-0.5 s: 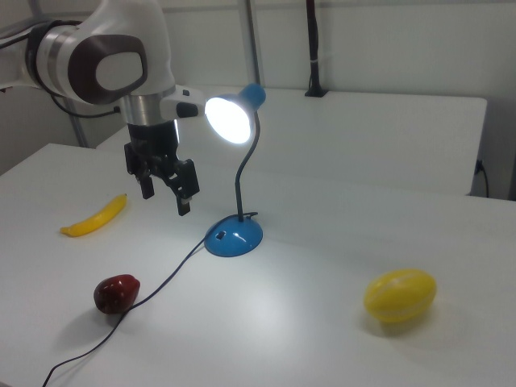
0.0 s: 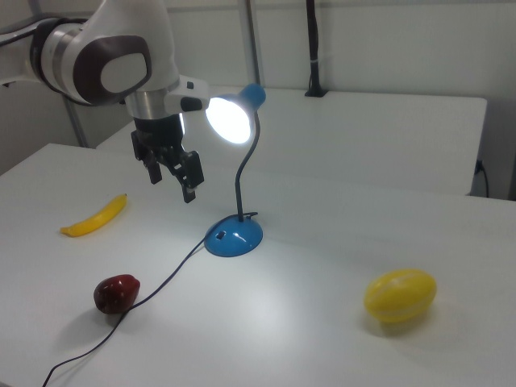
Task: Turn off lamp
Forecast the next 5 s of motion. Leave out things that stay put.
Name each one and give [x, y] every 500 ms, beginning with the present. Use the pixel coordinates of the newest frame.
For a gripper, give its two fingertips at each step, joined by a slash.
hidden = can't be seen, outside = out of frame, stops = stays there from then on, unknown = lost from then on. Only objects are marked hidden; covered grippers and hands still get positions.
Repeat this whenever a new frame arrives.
robot gripper: [156, 181]/[189, 200] [175, 193]/[198, 206] [193, 204]/[206, 212] [211, 216]/[214, 218] [217, 229]/[220, 230] [218, 236]/[222, 237] [217, 238]/[221, 239] [216, 238]/[219, 240] [207, 237]/[211, 239] [191, 234]/[195, 235] [175, 231]/[179, 232]

